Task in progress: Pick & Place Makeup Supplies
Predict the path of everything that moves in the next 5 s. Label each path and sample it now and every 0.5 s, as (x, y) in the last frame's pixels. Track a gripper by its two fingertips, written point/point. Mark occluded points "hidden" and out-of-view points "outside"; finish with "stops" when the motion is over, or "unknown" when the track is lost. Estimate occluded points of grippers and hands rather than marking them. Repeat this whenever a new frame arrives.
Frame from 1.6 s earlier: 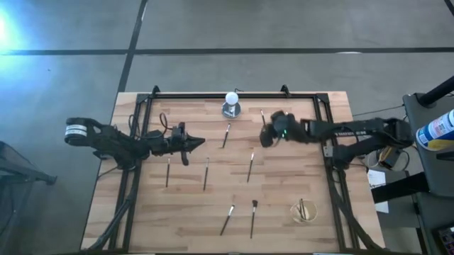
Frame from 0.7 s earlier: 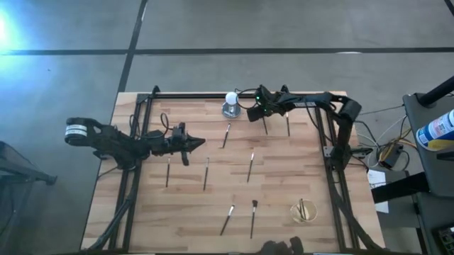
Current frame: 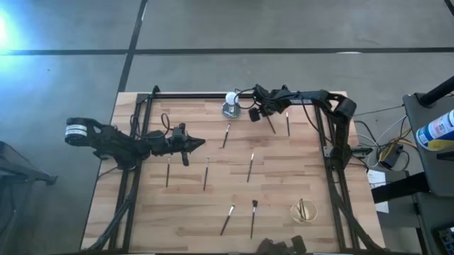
slim black makeup brush: (270, 122) hidden hidden hidden (275, 169) (285, 185) (296, 199) (299, 206) (301, 209) stops
robot's right gripper: (265, 111)/(265, 111) (268, 118)/(268, 118) (267, 128)/(267, 128) (267, 143)/(267, 143) (271, 156)/(271, 156) (274, 180)/(274, 180) (291, 188)/(291, 188) (293, 197)/(293, 197) (295, 198)/(295, 198) (296, 200)/(297, 198) (276, 199)/(276, 199)

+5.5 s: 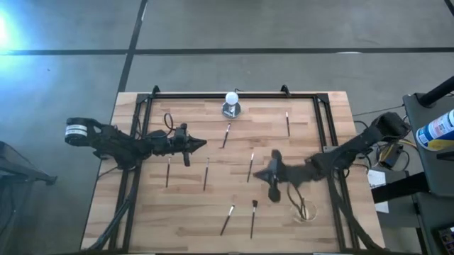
thin pale-tipped makeup brush: (287, 124) (287, 124) (287, 124) (287, 124) (287, 124) (287, 124) (284, 125) (264, 130) (240, 135) (221, 140) (220, 141)
robot's left gripper: (207, 142)/(207, 142) (207, 142)/(207, 142) (207, 142)/(207, 142) (207, 142)/(207, 142) (207, 142)/(207, 142) (207, 142)/(207, 142) (206, 138)/(206, 138) (210, 137)/(211, 139) (219, 138)/(218, 141) (222, 140)/(221, 144) (222, 143)/(221, 144)
robot's right gripper: (253, 175)/(253, 175) (262, 133)/(262, 133) (281, 124)/(284, 123) (290, 129)/(293, 128) (289, 132)/(291, 132) (287, 133)/(289, 132) (287, 134)/(287, 134) (266, 136)/(266, 136) (243, 142)/(243, 142) (225, 149)/(225, 149) (224, 149)/(224, 149)

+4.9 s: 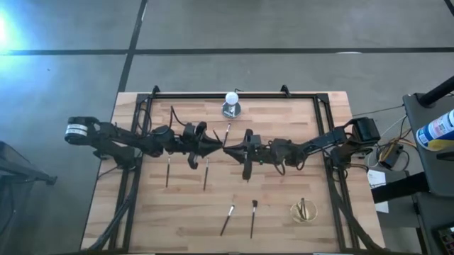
thin pale-tipped makeup brush: (219, 141) (222, 142) (225, 143) (230, 146) (243, 155) (258, 166) (274, 181) (290, 196) (300, 206) stops
robot's right gripper: (224, 149)/(224, 149) (227, 151)/(228, 149) (227, 144)/(229, 137) (215, 143)/(217, 138) (225, 146)/(225, 145) (266, 159)/(266, 159) (292, 185)/(293, 185) (297, 197)/(297, 196) (298, 196)/(298, 196) (299, 198)/(299, 198) (300, 200)/(303, 197)

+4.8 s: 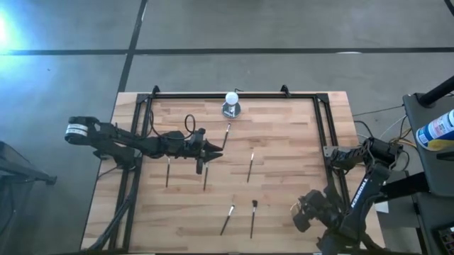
thin black and silver makeup brush: (206, 174) (206, 174) (206, 174) (206, 174) (206, 174) (206, 174) (202, 172) (209, 166) (216, 164) (220, 162) (221, 160)
robot's left gripper: (222, 149)/(222, 154) (222, 145)/(222, 148) (221, 146)/(221, 146) (208, 149)/(208, 149) (206, 154)/(210, 156) (207, 157)/(210, 159) (206, 157)/(206, 157) (214, 148)/(214, 148) (222, 150)/(222, 150) stops
robot's right gripper: (300, 199)/(301, 198) (298, 202)/(299, 199) (271, 186)/(271, 186) (259, 159)/(259, 159) (260, 161)/(260, 161) (261, 165)/(261, 165) (261, 166)/(261, 166) (261, 165)/(261, 165) (253, 164)/(253, 164) (231, 162)/(232, 157) (222, 156)/(223, 152)

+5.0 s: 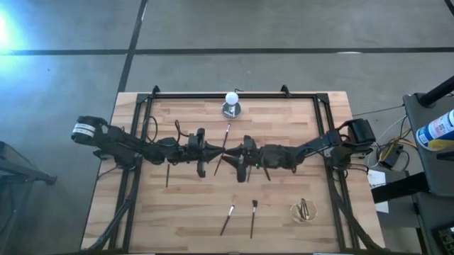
thin black and silver makeup brush: (221, 160) (221, 158) (236, 162) (266, 172) (290, 189) (302, 204) (303, 208) stops
robot's left gripper: (225, 149)/(225, 149) (225, 149)/(225, 149) (222, 147)/(222, 151) (219, 149)/(220, 152) (219, 149)/(219, 152) (219, 149)/(219, 152) (219, 150)/(219, 153) (219, 158)/(220, 160) (225, 172)/(225, 172) (235, 187)/(239, 190) (238, 195)/(243, 199)
robot's right gripper: (222, 156)/(223, 152) (221, 154)/(221, 154) (232, 158)/(232, 158) (264, 164)/(264, 164) (289, 189)/(289, 189) (301, 198)/(301, 198) (303, 203)/(304, 200) (296, 204)/(296, 202) (277, 187)/(277, 187) (278, 177)/(278, 177) (279, 178)/(279, 178)

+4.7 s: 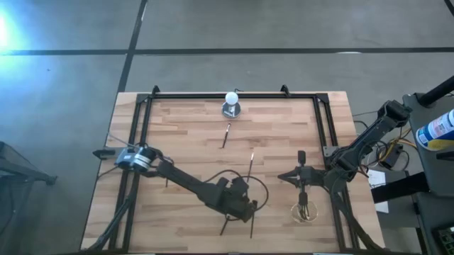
black makeup brush with wide silver ferrule: (227, 220) (227, 221) (227, 221) (227, 221) (221, 221) hidden (234, 168) (234, 159) (235, 150) (244, 154) (258, 164)
robot's left gripper: (242, 192)/(246, 196) (234, 201)/(240, 204) (230, 201)/(235, 205) (228, 204)/(231, 206) (225, 199)/(225, 199) (231, 178)/(231, 178) (238, 152)/(238, 152) (241, 143)/(241, 143) (237, 143)/(237, 143) (226, 139)/(226, 142) (211, 139)/(211, 143)
robot's right gripper: (278, 177)/(278, 177) (279, 179)/(279, 179) (279, 179)/(279, 178) (279, 178)/(279, 178) (279, 178)/(279, 178) (276, 174)/(276, 174) (267, 161)/(267, 159) (247, 154)/(248, 148) (233, 149)/(234, 145) (234, 149)/(235, 149) (257, 159)/(257, 158)

